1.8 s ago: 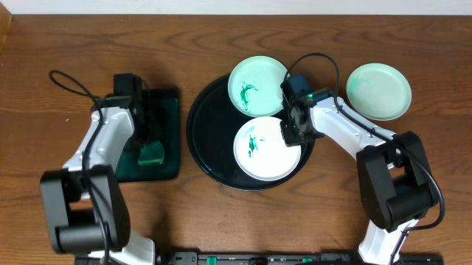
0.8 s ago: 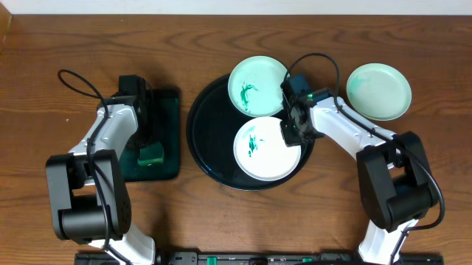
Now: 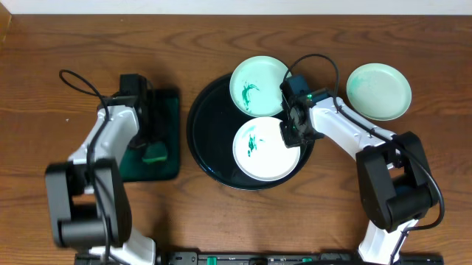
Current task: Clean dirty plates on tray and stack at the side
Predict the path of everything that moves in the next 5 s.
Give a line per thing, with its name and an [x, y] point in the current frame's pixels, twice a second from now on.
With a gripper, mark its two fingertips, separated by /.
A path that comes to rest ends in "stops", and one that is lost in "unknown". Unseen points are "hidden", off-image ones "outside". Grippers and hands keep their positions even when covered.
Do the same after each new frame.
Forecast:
green sponge: [154, 149] [179, 130] [231, 131] [229, 139] [226, 147] [232, 152] [244, 154] [228, 156] [223, 154] [219, 148] [212, 138]
white plate: [266, 149] [266, 149] [265, 149] [257, 150] [248, 152] [243, 152] [243, 152] [240, 152] [238, 150] stops
round black tray: [250, 130] [250, 130] [249, 130] [245, 129] [240, 128] [237, 128] [237, 128] [237, 127] stops
robot's left gripper: [150, 139]/[152, 138] [179, 123]/[180, 123] [231, 127]/[233, 127] [245, 143]/[246, 143] [221, 143]/[222, 143] [234, 144]/[236, 144] [252, 147]/[253, 147] [219, 150]/[220, 150] [219, 141]/[221, 141] [225, 140]/[227, 140] [207, 128]/[208, 128]
robot's right gripper: [295, 141]/[295, 141] [295, 140]/[295, 140] [292, 140]/[292, 140] [276, 144]/[276, 144] [274, 145]/[275, 145] [273, 145]/[273, 145] [273, 145]/[273, 145] [272, 147]/[272, 147] stops

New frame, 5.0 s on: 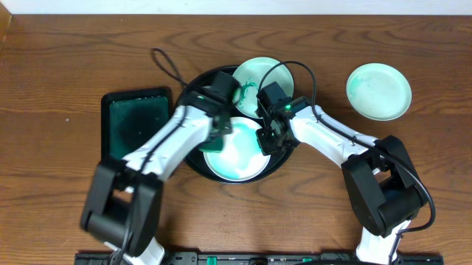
green sponge: [212, 138] [176, 144] [147, 148] [148, 149] [149, 149] [149, 149] [148, 147] [151, 153] stops
white plate: [237, 149] [242, 147] [248, 143] [255, 125] [250, 100] [253, 100] [254, 101] [254, 101] [253, 104] [269, 80] [352, 66]
stained mint green plate: [263, 88] [254, 85] [245, 83] stops
robot's left gripper: [207, 128]/[208, 128] [163, 128]/[165, 128] [136, 140]/[137, 139] [138, 140]/[140, 138] [138, 140]/[141, 138] [138, 140]/[141, 138] [138, 135]/[139, 134] [141, 146]/[148, 142] [135, 148]/[153, 137] stops
robot's right gripper: [269, 148]/[269, 148] [272, 148]/[272, 148] [281, 126]/[281, 126] [279, 109]/[279, 109] [262, 82]/[262, 82] [257, 85]/[257, 85] [257, 84]/[257, 84] [257, 84]/[257, 84] [257, 85]/[257, 85] [292, 77]/[292, 77] [405, 67]/[405, 67]

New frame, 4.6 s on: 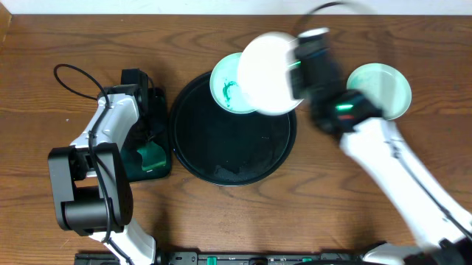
white plate: [273, 74] [372, 65] [382, 83] [379, 91] stops
stained mint green plate: [242, 83] [242, 83] [242, 83] [242, 83] [242, 83] [242, 83] [242, 83] [242, 83] [239, 83] [229, 86] [223, 88]
robot's right gripper: [308, 67]/[308, 67] [416, 75]/[416, 75] [413, 106]/[413, 106] [407, 103]/[418, 114] [389, 70]/[424, 86] [294, 86]/[328, 80] [261, 85]/[286, 76] [256, 83]/[278, 75] [261, 80]/[268, 77] [263, 84]/[263, 84] [246, 88]/[268, 79]

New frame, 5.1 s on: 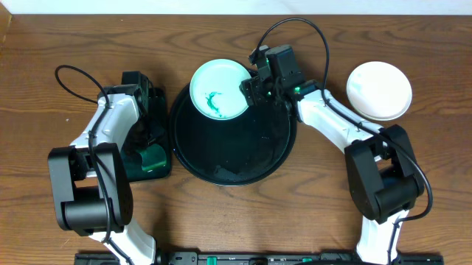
green sponge: [151, 155] [151, 155] [151, 155] [151, 155] [150, 155] [151, 156] [152, 156] [145, 141] [135, 128] [153, 130] [194, 125]
stained mint green plate: [221, 89] [220, 90] [218, 91] [230, 107] [245, 122] [247, 125] [247, 126] [247, 126] [247, 126] [244, 128] [240, 130]
robot's left gripper: [134, 154]/[154, 143] [134, 153]/[154, 142] [134, 155]/[154, 144] [134, 155]/[154, 144] [144, 148]/[147, 147] [140, 152]/[151, 146] [147, 150]/[149, 149] [139, 132]/[140, 131] [119, 111]/[121, 111] [145, 132]/[147, 131] [189, 120]/[191, 119]
robot's right gripper: [242, 87]/[263, 78] [237, 90]/[257, 85] [247, 89]/[247, 89] [261, 104]/[261, 104] [277, 110]/[277, 110] [277, 114]/[277, 114] [277, 115]/[277, 115] [277, 115]/[277, 115] [277, 115]/[277, 115] [274, 117]/[274, 117] [268, 123]/[268, 123]

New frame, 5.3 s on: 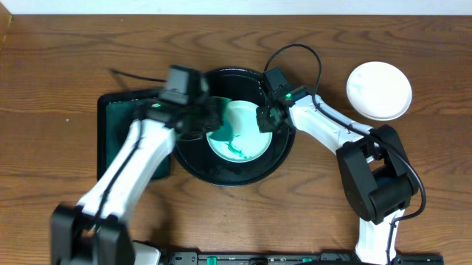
green sponge: [220, 120] [230, 137] [248, 138] [240, 137] [228, 135] [240, 136] [229, 132] [212, 133] [163, 131] [138, 137] [141, 146]
stained mint green plate: [239, 131] [239, 131] [239, 131] [238, 131] [237, 131] [237, 131] [237, 131] [237, 131] [237, 131] [241, 127] [249, 119]
robot's left gripper: [220, 119]/[222, 118] [222, 132]/[224, 131] [250, 134]/[252, 133] [219, 130]/[220, 129] [228, 130]/[229, 130] [251, 133]/[252, 132] [213, 130]/[215, 129] [210, 129]/[211, 129] [153, 122]/[154, 121] [127, 134]/[129, 132] [125, 152]/[146, 139]
robot's right gripper: [268, 123]/[268, 123] [268, 124]/[268, 124] [268, 124]/[268, 124] [268, 126]/[268, 126] [268, 126]/[268, 126] [268, 126]/[268, 126] [268, 126]/[268, 126] [268, 126]/[268, 126] [268, 126]/[268, 126] [268, 125]/[268, 125] [273, 106]/[273, 106]

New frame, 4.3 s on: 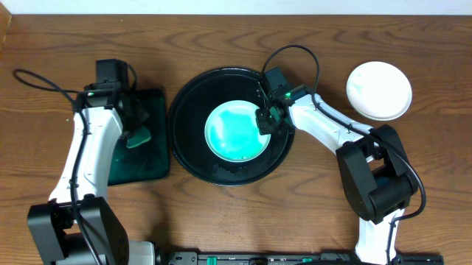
green sponge: [137, 132] [140, 142] [142, 150] [143, 149] [144, 148] [177, 142] [213, 135] [238, 134] [244, 137] [236, 139] [225, 140]
stained mint green plate: [237, 131] [245, 123] [252, 114] [248, 111] [240, 121] [238, 122] [237, 123] [237, 123] [239, 124] [240, 126] [240, 129]
robot's left gripper: [127, 126]/[128, 125] [128, 148]/[142, 139] [124, 153]/[147, 138] [132, 151]/[144, 143] [141, 144]/[142, 143] [182, 121]/[184, 120] [226, 119]/[228, 119] [233, 129]/[235, 129] [250, 138]/[252, 137] [227, 142]/[229, 141] [221, 140]/[223, 140]
robot's right gripper: [268, 125]/[268, 125] [265, 119]/[265, 119] [281, 93]/[281, 93] [268, 95]/[268, 95] [271, 113]/[271, 113] [267, 115]/[267, 115] [266, 115]/[266, 115] [266, 115]/[266, 115] [269, 115]/[269, 115] [272, 113]/[272, 113] [260, 115]/[273, 115]

